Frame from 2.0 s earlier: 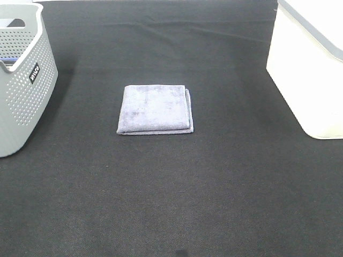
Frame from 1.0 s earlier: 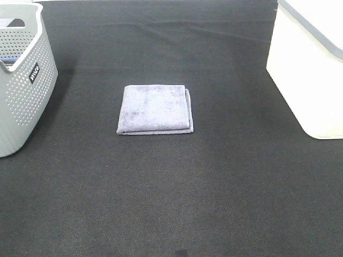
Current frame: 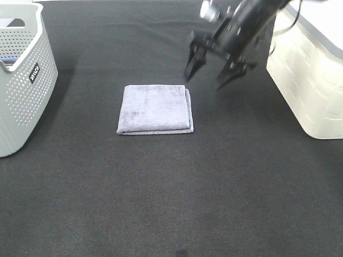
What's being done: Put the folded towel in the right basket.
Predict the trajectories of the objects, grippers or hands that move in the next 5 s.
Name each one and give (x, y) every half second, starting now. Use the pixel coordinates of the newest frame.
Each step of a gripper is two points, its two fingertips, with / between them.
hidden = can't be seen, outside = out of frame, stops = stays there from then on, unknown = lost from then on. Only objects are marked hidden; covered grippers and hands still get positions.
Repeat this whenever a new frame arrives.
folded lavender towel: (155, 110) (155, 110) (155, 110) (155, 110) (155, 109) (178, 66) (217, 12) (304, 2) (333, 24) (341, 42) hidden
black robot gripper: (186, 81)/(218, 89) (181, 89)/(209, 98) (175, 97)/(201, 107) (170, 105)/(192, 114) (175, 112)/(179, 113) outside outside outside outside outside outside

